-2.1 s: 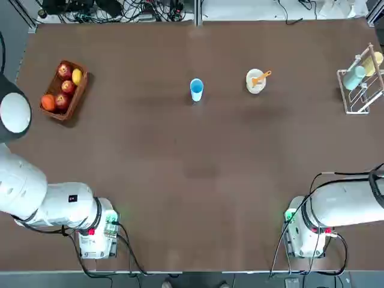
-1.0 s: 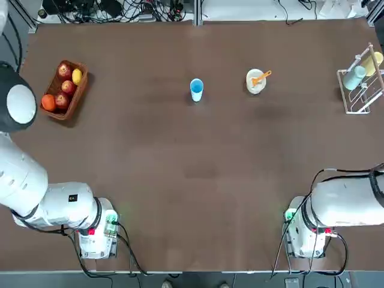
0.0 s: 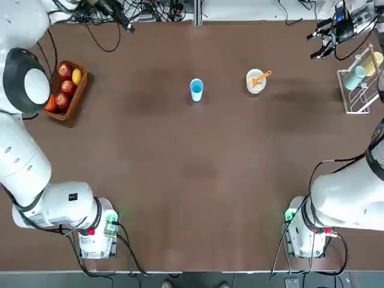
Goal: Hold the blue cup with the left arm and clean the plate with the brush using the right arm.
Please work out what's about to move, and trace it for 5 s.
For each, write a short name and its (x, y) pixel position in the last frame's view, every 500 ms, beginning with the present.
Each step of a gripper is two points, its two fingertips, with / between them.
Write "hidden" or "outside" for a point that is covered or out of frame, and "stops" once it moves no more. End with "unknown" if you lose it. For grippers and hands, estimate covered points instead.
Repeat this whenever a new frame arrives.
left gripper: (133, 31)/(130, 21) (147, 54)/(146, 41) (156, 72)/(157, 59) (166, 81)/(167, 68) (175, 89)/(177, 74) (179, 91)/(180, 75) (183, 93)/(184, 76) (188, 96)/(189, 79) (191, 98)/(192, 81) (192, 98)/(194, 82) (195, 97)/(195, 82)
right gripper: (307, 38)/(311, 58) (293, 51)/(295, 66) (281, 55)/(283, 67) (278, 57)/(281, 66) (276, 60)/(279, 69) (272, 65)/(277, 73) (267, 68)/(272, 76) (265, 73)/(269, 80) (264, 78)/(268, 86) (264, 77)/(268, 85) (265, 73)/(269, 80)

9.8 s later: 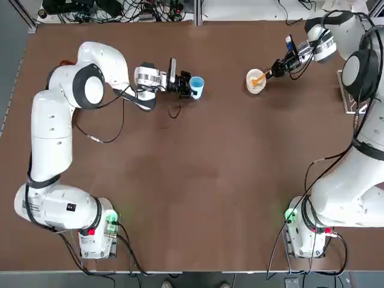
orange-handled brush: (259, 80) (259, 67) (259, 57) (252, 50) (232, 56) (213, 61) (207, 72) (206, 76) (204, 75) stops
right gripper: (265, 74)/(267, 78) (268, 61)/(270, 65) (268, 49)/(270, 53) (261, 41)/(263, 44) (241, 46)/(243, 50) (221, 53)/(223, 57) (213, 64)/(216, 67) (212, 66)/(215, 68) (208, 65)/(211, 67) (206, 66)/(208, 69) (203, 69)/(206, 70)

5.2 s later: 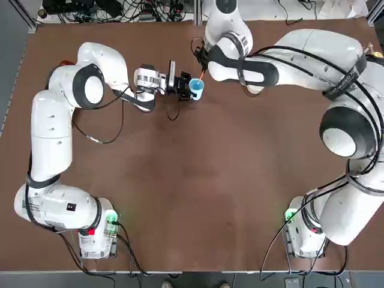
orange-handled brush: (201, 77) (200, 82) (198, 83) (197, 84) hidden hidden hidden hidden hidden hidden hidden
right gripper: (202, 70)/(205, 71) (201, 73)/(204, 75) (198, 75)/(201, 77) (197, 77)/(200, 78) (195, 79)/(198, 80) stops

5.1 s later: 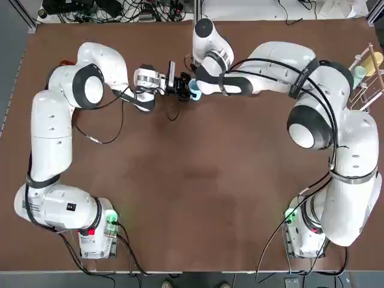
orange-handled brush: hidden hidden hidden hidden hidden (198, 75) (204, 60) (224, 53) (244, 46) (261, 39) (264, 41)
right gripper: (194, 80)/(197, 82) (191, 80)/(194, 81) (191, 79)/(194, 80) (193, 77)/(196, 79) (195, 74)/(198, 75) (200, 63)/(203, 65) (208, 49)/(211, 50) (228, 41)/(231, 42) (249, 32)/(252, 33) (266, 25)/(269, 26) (270, 28)/(273, 29)

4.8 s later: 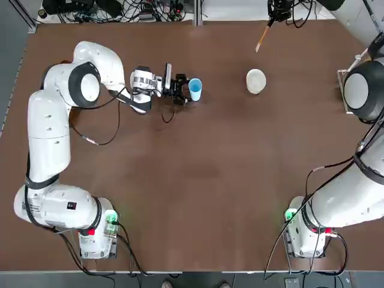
orange-handled brush: (262, 39) (263, 47) (259, 59) (261, 62) (259, 68) (258, 71) (259, 72) (259, 74) (258, 75) (256, 76) (255, 77)
left gripper: (191, 100)/(193, 82) (189, 99)/(191, 81) (187, 98)/(188, 80) (182, 96)/(183, 78) (163, 85)/(164, 66) (137, 79)/(140, 60) (121, 76)/(126, 57) (108, 64)/(111, 47) (99, 47)/(97, 30) (95, 34)/(92, 19) (95, 29)/(94, 15)
right gripper: (267, 25)/(270, 26) (269, 34)/(272, 36) (264, 48)/(266, 50) (266, 52)/(268, 54) (264, 57)/(267, 60) (264, 61)/(266, 64) (264, 62)/(266, 65) (265, 64)/(267, 67) (264, 66)/(266, 69) (262, 66)/(264, 71) (263, 65)/(262, 73)

